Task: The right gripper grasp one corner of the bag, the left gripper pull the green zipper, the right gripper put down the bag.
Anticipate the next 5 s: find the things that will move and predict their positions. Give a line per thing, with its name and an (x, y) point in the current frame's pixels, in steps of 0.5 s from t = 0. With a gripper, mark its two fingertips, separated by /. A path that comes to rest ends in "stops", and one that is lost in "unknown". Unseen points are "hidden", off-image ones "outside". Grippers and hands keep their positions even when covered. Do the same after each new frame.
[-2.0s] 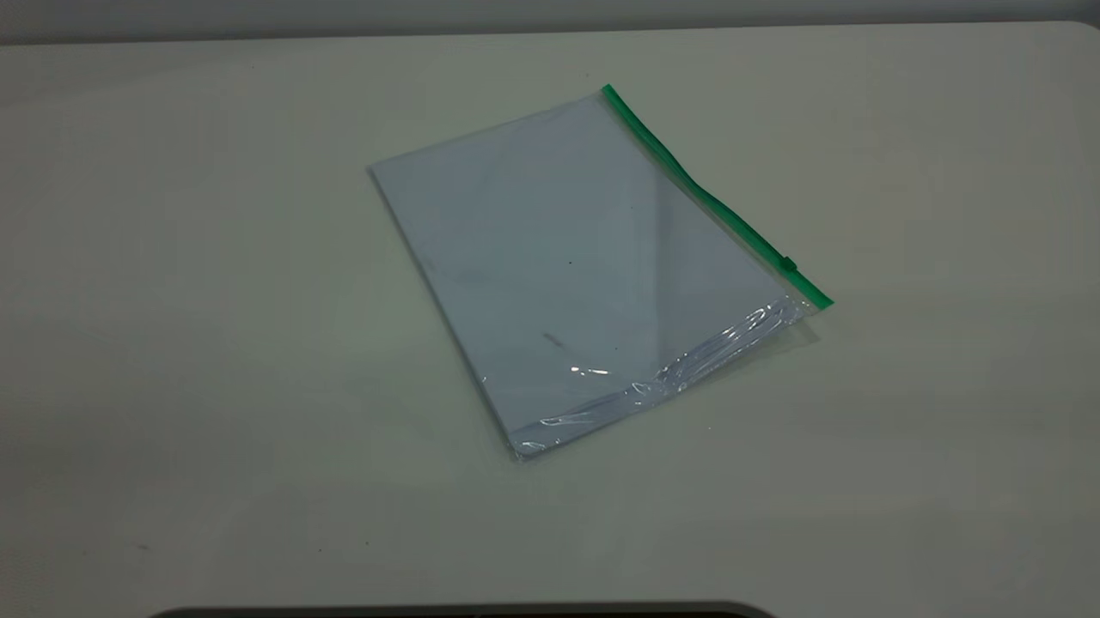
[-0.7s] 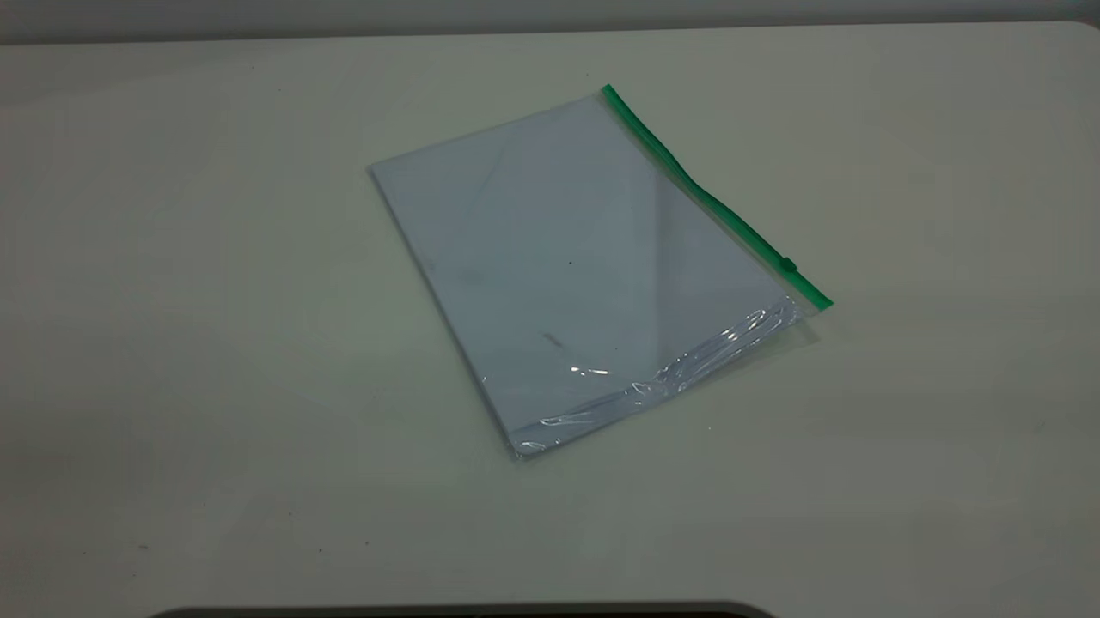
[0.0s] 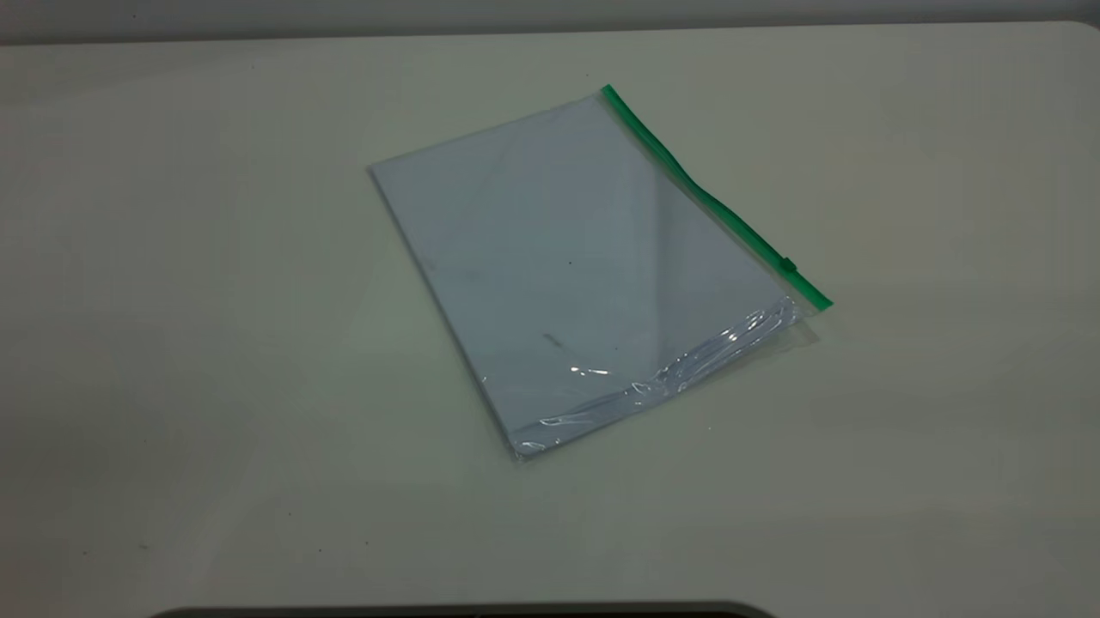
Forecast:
clear plastic bag with green zipper: (576, 270) (576, 270) (576, 270) (576, 270) (576, 270) (576, 270) (576, 270) (576, 270) (573, 270) (542, 270) (505, 278)
robot's left gripper: outside outside outside outside outside outside outside outside outside outside outside/(286, 13)
robot's right gripper: outside outside (1003, 231)/(1088, 244) (823, 288)/(882, 304) (817, 262)/(856, 291) (793, 277)/(829, 307) (751, 291)/(786, 319) (755, 299)/(773, 312) (750, 309)/(760, 315) (723, 288)/(725, 289) (693, 222)/(694, 221)

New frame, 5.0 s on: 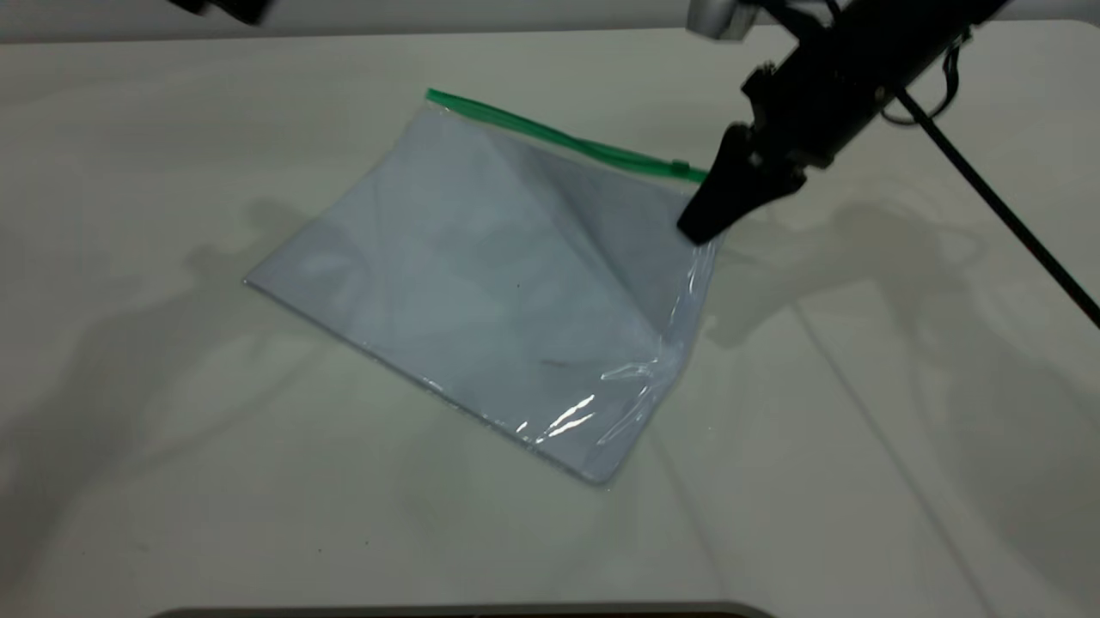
clear plastic bag with green zipper: (505, 278) (494, 277) (474, 296) (467, 302) (467, 302) (467, 302) (467, 302) (467, 302) (484, 296) (513, 292) (534, 284)
robot's left gripper: outside/(268, 4) (430, 60)/(468, 87) (577, 88)/(596, 124) (623, 70)/(636, 110) (628, 138)/(642, 170) (646, 155)/(658, 184) (656, 163)/(665, 182) (656, 166)/(660, 177) (650, 162)/(654, 173) (611, 141)/(615, 152) (577, 134)/(582, 144)
robot's right gripper: (693, 230)/(694, 229) (669, 229)/(669, 228) (660, 236)/(661, 235) (660, 235)/(661, 234) (659, 236)/(660, 235) (659, 236)/(660, 235) (659, 236)/(660, 235) (660, 235)/(661, 234) (671, 227)/(672, 226) (708, 219)/(708, 219) (728, 211)/(729, 211)

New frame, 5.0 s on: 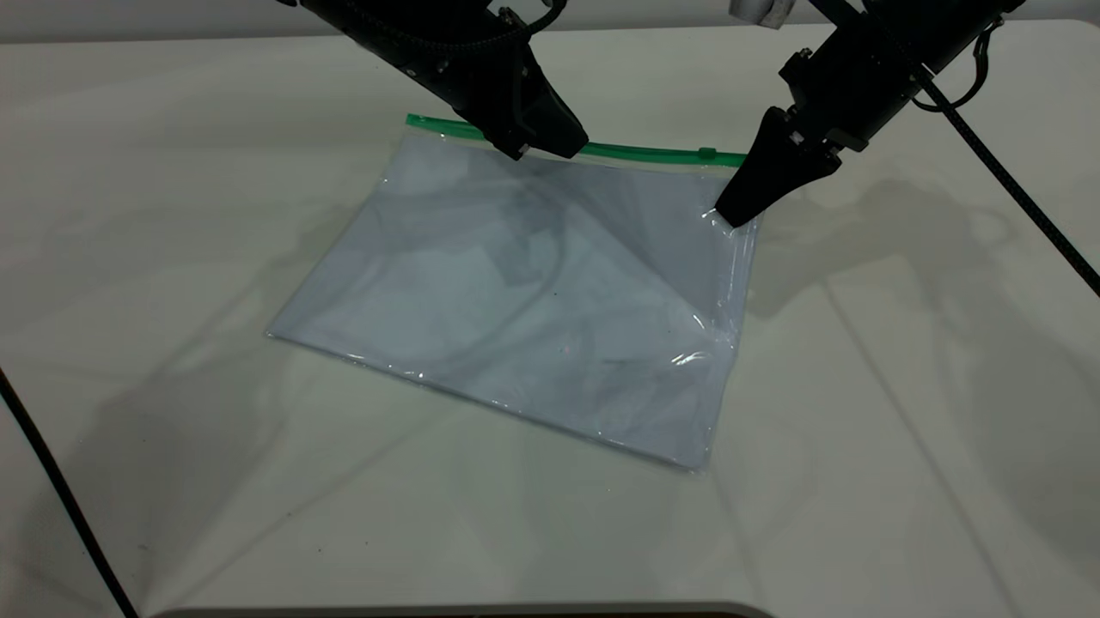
clear plastic bag with green zipper: (534, 285) (517, 286) (492, 294) (468, 302) (465, 302) (470, 299) (478, 293) (489, 288) (507, 285) (533, 280) (587, 280)
robot's left gripper: (575, 133)/(580, 143) (627, 115)/(638, 133) (617, 139)/(628, 160) (618, 171)/(630, 193) (634, 175)/(638, 186) (639, 173)/(640, 177) (643, 157)/(644, 161) (625, 147)/(627, 151) (589, 142)/(591, 146) (544, 132)/(547, 136) (490, 142)/(492, 146)
robot's right gripper: (728, 212)/(729, 212) (704, 207)/(705, 207) (645, 229)/(646, 228) (644, 230)/(645, 229) (647, 231)/(647, 230) (652, 227)/(653, 226) (671, 209)/(672, 208) (680, 195)/(681, 194) (699, 186)/(700, 186) (729, 178)/(730, 177) (782, 171)/(783, 171)

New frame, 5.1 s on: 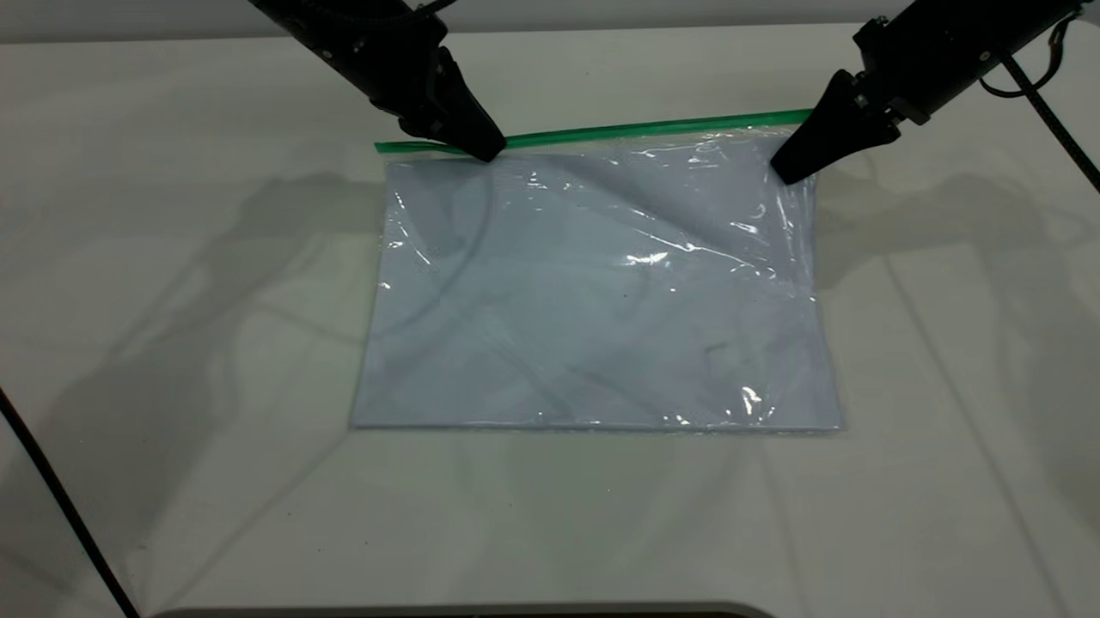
clear plastic bag with green zipper: (596, 280) (631, 276) (643, 277) (654, 278) stops
robot's left gripper: (485, 142)/(487, 146) (446, 135)/(449, 139) (430, 133)/(433, 138) (430, 29)/(447, 53) outside outside outside outside outside outside outside
robot's right gripper: (788, 171)/(788, 171) (819, 170)/(820, 170) (823, 171)/(824, 170) (840, 151)/(856, 140) outside outside outside outside outside outside outside

